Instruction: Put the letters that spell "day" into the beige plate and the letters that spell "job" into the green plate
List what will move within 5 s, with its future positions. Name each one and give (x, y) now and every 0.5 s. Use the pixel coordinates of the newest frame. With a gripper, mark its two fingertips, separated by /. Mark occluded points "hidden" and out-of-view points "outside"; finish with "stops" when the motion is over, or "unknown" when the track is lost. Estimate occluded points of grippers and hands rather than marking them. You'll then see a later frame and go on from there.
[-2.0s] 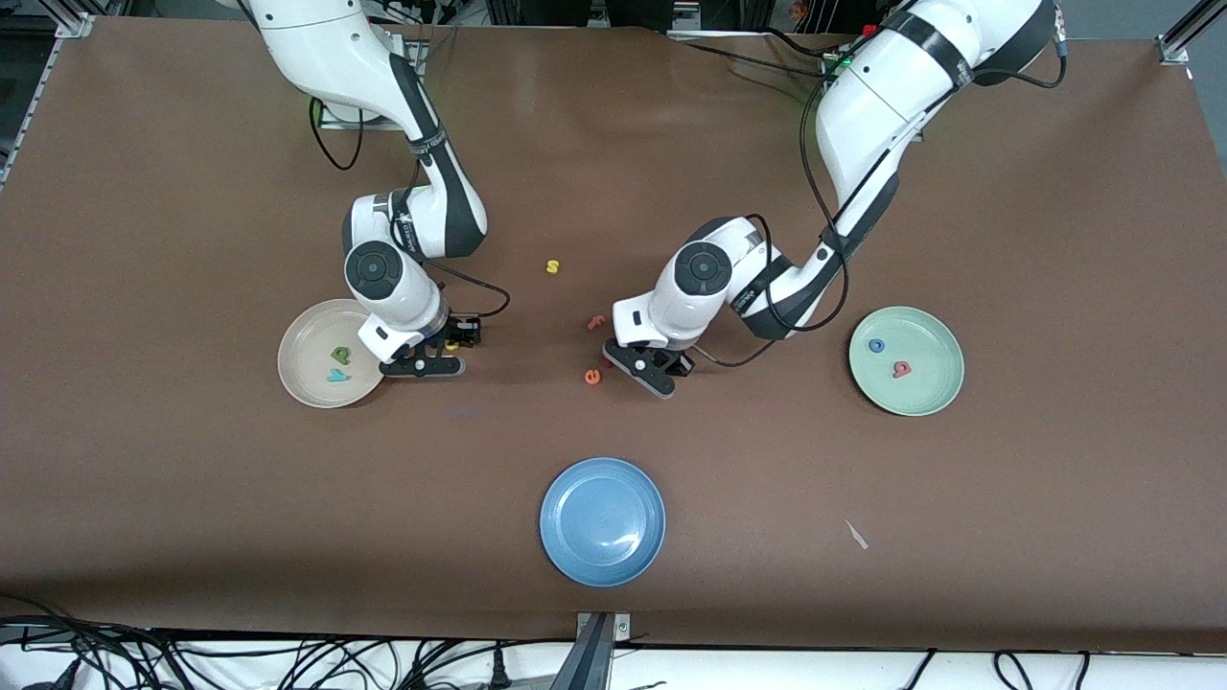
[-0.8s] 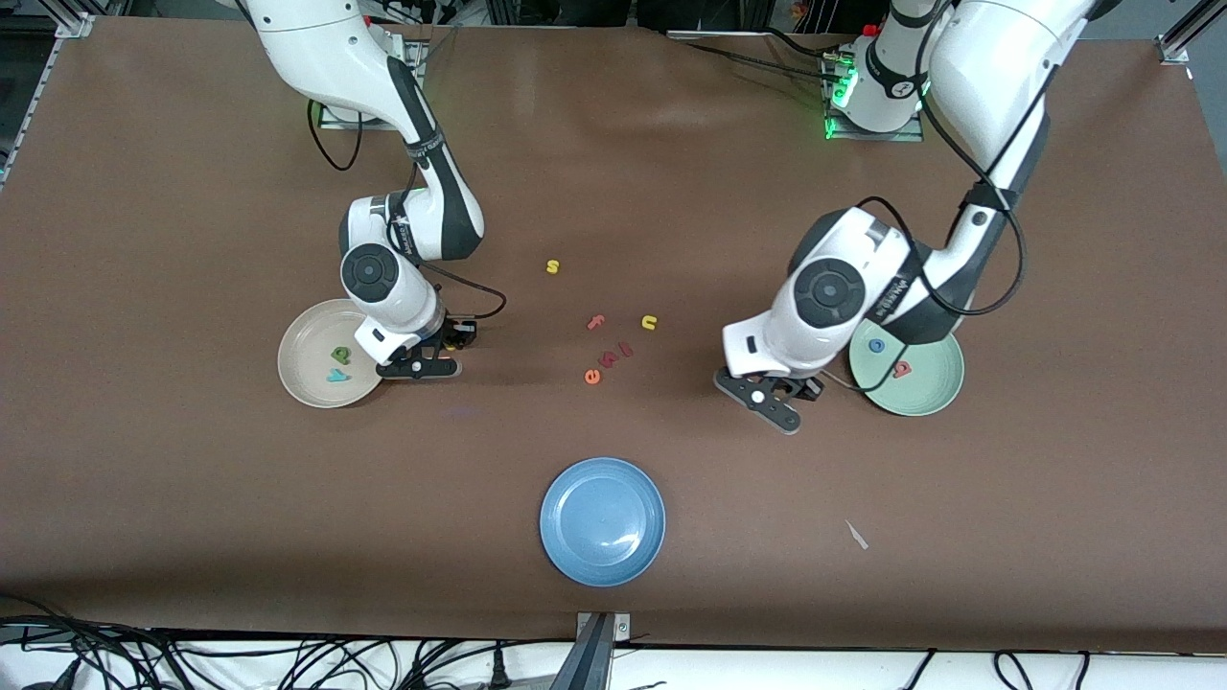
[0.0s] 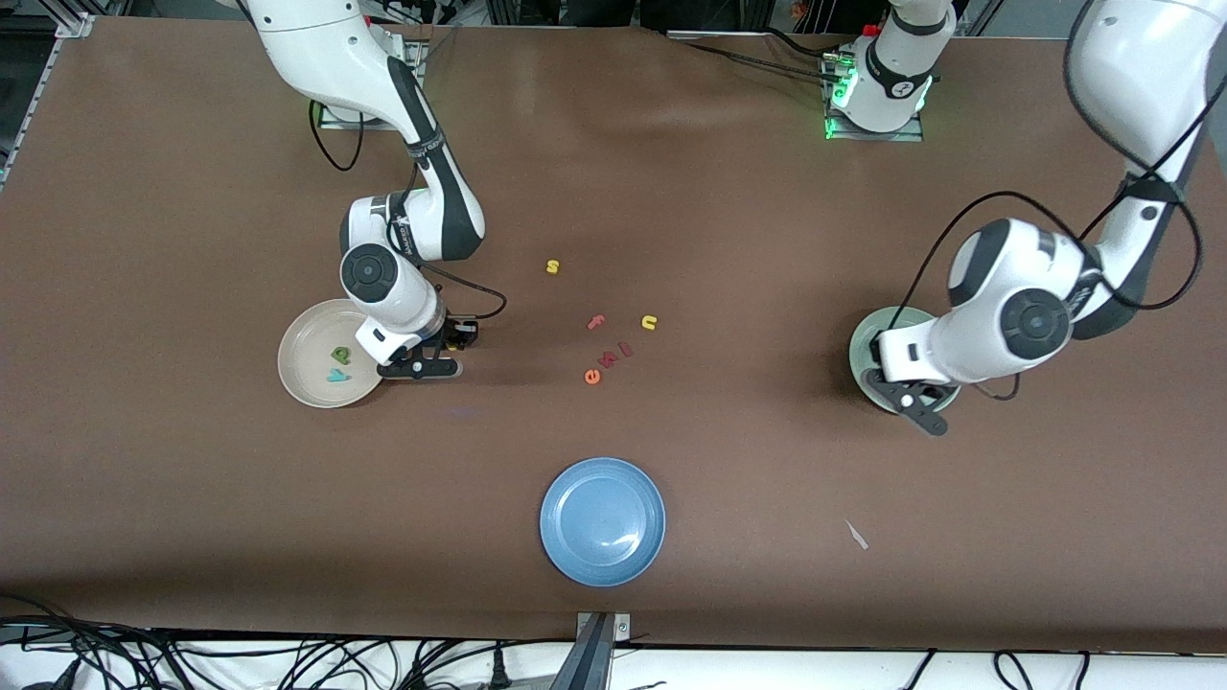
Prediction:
yellow letter: hidden (458, 347) hidden hidden (354, 364) (357, 364) (357, 364) (357, 364) hidden hidden hidden
robot's left gripper: (885, 367)/(891, 372) (917, 335)/(922, 339) (919, 337)/(925, 341) (919, 337)/(925, 341) (918, 336)/(923, 340) (924, 337)/(929, 341) (920, 333)/(941, 350) (919, 323)/(961, 357) (915, 312)/(965, 346) (894, 281)/(953, 316) (930, 256)/(993, 289)
robot's right gripper: (443, 346)/(459, 346) (440, 350)/(457, 349) (369, 355)/(386, 352) (333, 358)/(352, 353) (321, 362)/(372, 347) (331, 357)/(383, 345) (353, 346)/(408, 342) (366, 336)/(420, 337) (374, 328)/(430, 329) stops

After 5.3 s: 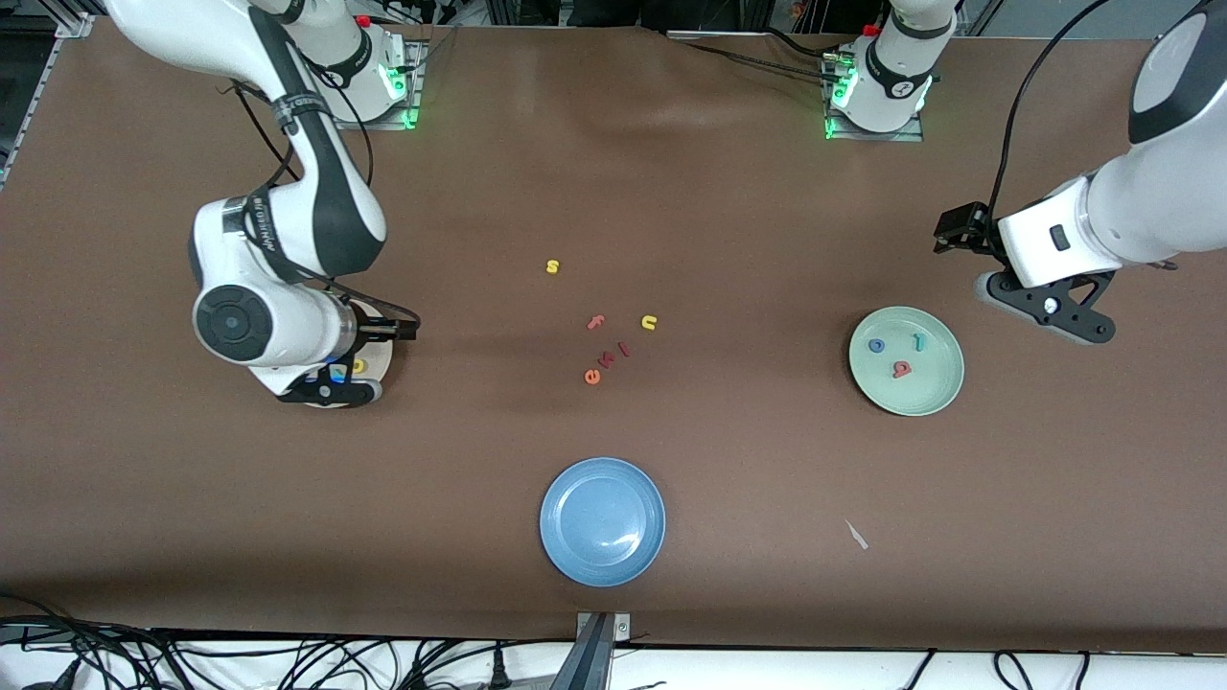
robot's left gripper: (942, 244)/(1010, 273) (969, 232)/(1043, 250) (969, 217)/(1045, 231) (973, 198)/(1047, 212) stops
robot's right gripper: (343, 331)/(401, 332) (320, 337)/(377, 339) (273, 323)/(333, 328) (210, 301)/(272, 311) (180, 279)/(244, 292) (169, 260)/(236, 270) (140, 243)/(209, 254) (130, 255)/(202, 255) (108, 256)/(185, 257) (94, 248)/(175, 248) (96, 238)/(175, 239)

